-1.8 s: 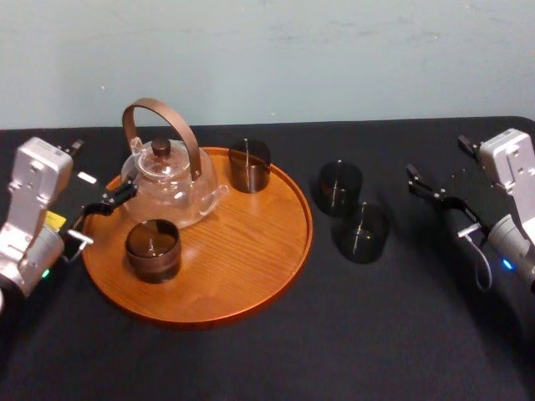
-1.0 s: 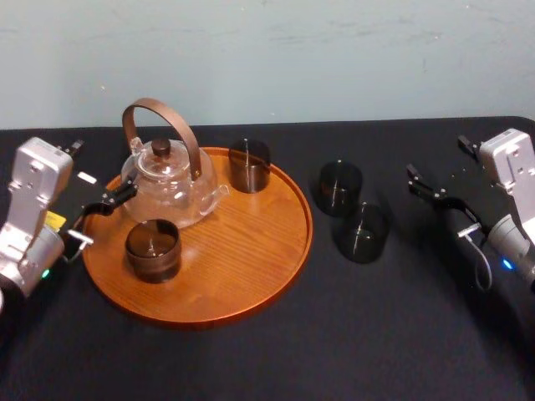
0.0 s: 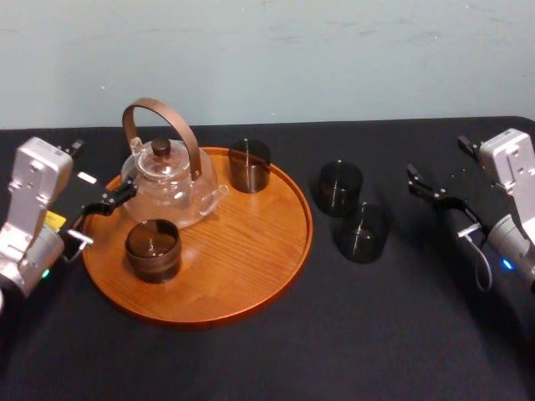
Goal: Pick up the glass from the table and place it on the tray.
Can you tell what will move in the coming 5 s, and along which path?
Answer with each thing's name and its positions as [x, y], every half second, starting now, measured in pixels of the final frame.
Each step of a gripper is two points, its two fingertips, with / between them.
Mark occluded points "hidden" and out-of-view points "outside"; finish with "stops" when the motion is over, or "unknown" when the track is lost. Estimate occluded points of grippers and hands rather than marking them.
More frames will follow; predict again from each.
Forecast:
robot's right gripper: [412, 162]/[460, 137] [412, 162]/[460, 137] [397, 173]/[443, 148] [368, 211]/[410, 185] [359, 229]/[399, 202] [369, 230]/[410, 205] [367, 242]/[407, 220] [359, 235]/[398, 214] [344, 230]/[382, 208] [339, 230]/[377, 209] [340, 229]/[377, 208]

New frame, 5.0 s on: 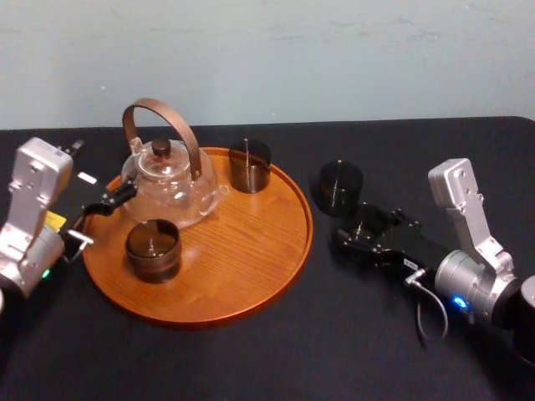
dark tinted glass: [362, 233] [362, 233] [364, 228] [344, 226] [286, 227] [252, 227] [240, 240] [233, 249] [232, 251] stops
robot's right gripper: [340, 229]/[377, 208] [342, 228]/[376, 209] [342, 222]/[376, 202] [320, 223]/[353, 198] [262, 230]/[294, 200] [227, 230]/[257, 199] [211, 243]/[241, 213] [206, 254]/[235, 224] [206, 254]/[235, 224] [206, 255]/[238, 222] [216, 242]/[249, 209]

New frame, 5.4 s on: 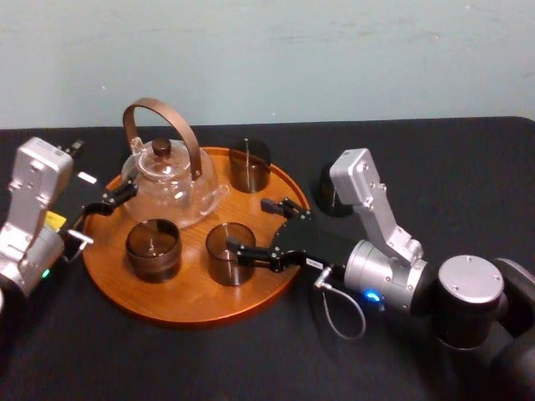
robot's right gripper: [227, 234]/[260, 201] [251, 232]/[285, 196] [326, 222]/[364, 192] [386, 193]/[426, 173] [371, 181]/[409, 164] [357, 183]/[394, 166] [345, 185]/[382, 166] [340, 181]/[376, 163] [329, 184]/[364, 165] [324, 184]/[359, 164] [326, 182]/[357, 165]

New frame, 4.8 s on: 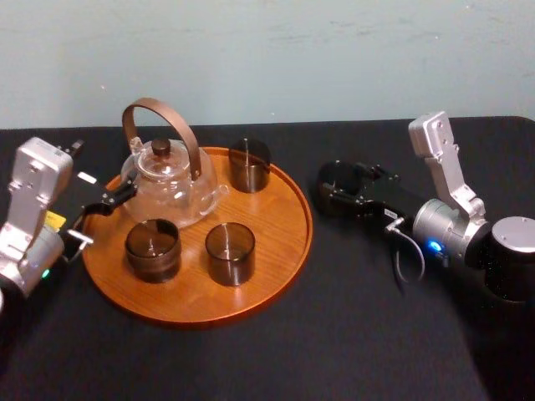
dark tinted glass: [338, 189] [341, 185] [329, 178] [310, 179] [291, 186] [272, 192] [268, 197] stops
robot's right gripper: [326, 182]/[357, 165] [327, 181]/[358, 165] [323, 170]/[354, 151] [285, 176]/[315, 152] [261, 181]/[289, 158] [256, 188]/[284, 166] [255, 193]/[282, 170] [254, 193]/[285, 167] [262, 181]/[294, 154] [281, 169]/[315, 139] [307, 167]/[343, 137]

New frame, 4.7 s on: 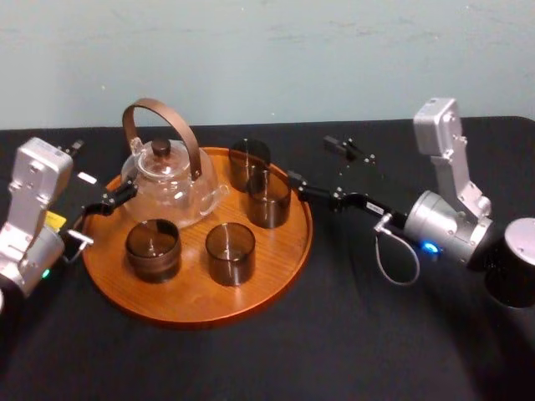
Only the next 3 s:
robot's right gripper: [290, 169]/[324, 138] [322, 164]/[358, 136] [354, 161]/[393, 137] [394, 160]/[434, 141] [398, 163]/[439, 145] stops

